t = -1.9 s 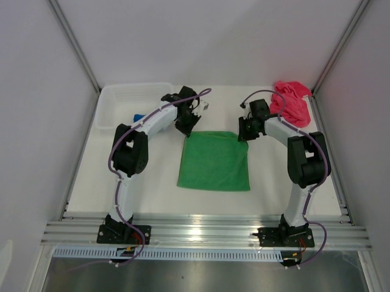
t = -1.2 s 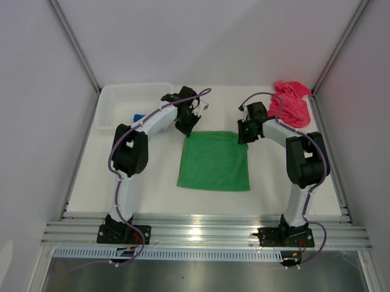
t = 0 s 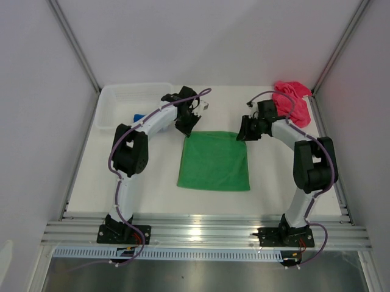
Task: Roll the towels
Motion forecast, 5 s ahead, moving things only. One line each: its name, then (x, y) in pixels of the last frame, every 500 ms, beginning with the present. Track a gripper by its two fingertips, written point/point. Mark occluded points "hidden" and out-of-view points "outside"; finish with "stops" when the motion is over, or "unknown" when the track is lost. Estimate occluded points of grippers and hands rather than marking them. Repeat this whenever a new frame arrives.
robot's right gripper: (237, 139)/(241, 140) (242, 137)/(245, 138) (240, 137)/(243, 138) (242, 139)/(242, 139) (243, 137)/(243, 137) (247, 129)/(247, 129) (244, 137)/(247, 138) (243, 140)/(245, 140) (244, 142)/(245, 142) (245, 142)/(245, 142) (246, 139)/(246, 139)

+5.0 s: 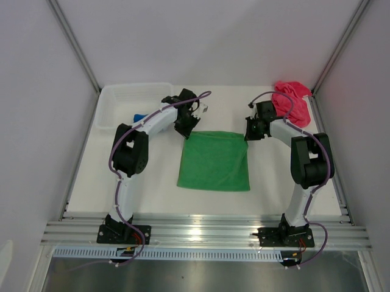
robot's left gripper: (188, 139)/(188, 139) (188, 138)/(188, 138) (187, 135)/(187, 135) (185, 133)/(185, 133) stops
robot's right gripper: (245, 139)/(245, 139) (246, 130)/(246, 130) (247, 130)/(247, 130) (246, 132)/(246, 132) (244, 132)/(245, 132) (250, 134)/(253, 135) (240, 164)/(243, 164) (242, 167)/(242, 167) (247, 170)/(247, 170) (248, 164)/(251, 165) (240, 128)/(240, 128)

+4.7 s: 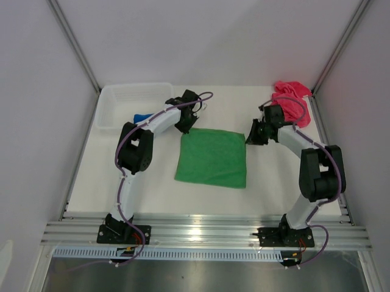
robot's left gripper: (183, 132)/(185, 133) (184, 132)/(185, 133) (185, 131)/(187, 132) (188, 133)/(189, 134) (189, 139)/(190, 141) (189, 152)/(192, 160) (182, 177)/(183, 189) (184, 176)/(183, 187) (182, 174)/(181, 184) (181, 178)/(181, 180) (181, 180)/(181, 180)
robot's right gripper: (246, 143)/(247, 143) (240, 133)/(240, 133) (244, 127)/(244, 127) (239, 136)/(239, 136) (244, 135)/(244, 135) (257, 127)/(262, 128) (255, 174)/(260, 175) (249, 168)/(254, 168) (243, 166)/(248, 162) (242, 187)/(244, 181) (241, 188)/(241, 182)

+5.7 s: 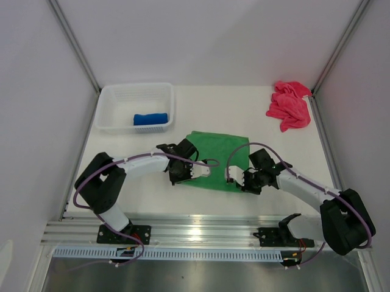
green towel: (215, 162) (216, 166) (216, 168) (216, 171) (216, 170) (216, 170) (216, 170) (216, 170) (218, 171) (217, 175) (218, 175)
robot's left gripper: (180, 183)/(180, 183) (179, 186)/(179, 186) (177, 188)/(177, 188) (176, 187)/(176, 187) (174, 185)/(174, 185) (174, 182)/(174, 182) (174, 182)/(174, 182) (174, 182)/(174, 182) (176, 172)/(176, 172) (179, 159)/(180, 160) (174, 150)/(176, 158)
robot's right gripper: (244, 191)/(244, 191) (245, 193)/(245, 193) (242, 196)/(242, 196) (238, 204)/(238, 195) (239, 153)/(246, 148) (243, 152)/(251, 151) (249, 150)/(258, 149) (251, 153)/(252, 153) (253, 162)/(253, 162) (252, 182)/(254, 182) (249, 150)/(261, 153)

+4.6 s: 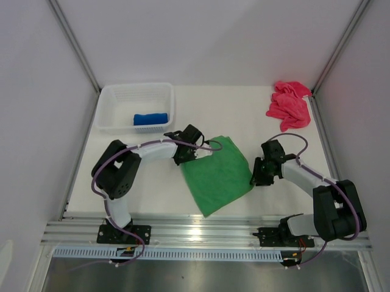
green towel: (217, 176) (218, 175) (218, 175) (218, 175) (223, 169) (226, 167) stops
robot's left gripper: (179, 157)/(180, 160) (172, 150)/(175, 158) (165, 156)/(169, 163) (163, 158)/(167, 164) (164, 159)/(168, 165) (179, 160)/(181, 167) (197, 184)/(192, 194) (204, 194)/(199, 202) (201, 199)/(199, 203) (200, 188)/(200, 188) (197, 187)/(197, 187)
robot's right gripper: (250, 183)/(256, 184) (248, 142)/(259, 144) (227, 140)/(236, 139) (227, 141)/(229, 141) (240, 140)/(240, 140) (249, 140)/(254, 142) (273, 109)/(286, 111) (263, 133)/(273, 130) (255, 164)/(263, 153) (255, 187)/(257, 174) (257, 198)/(256, 185)

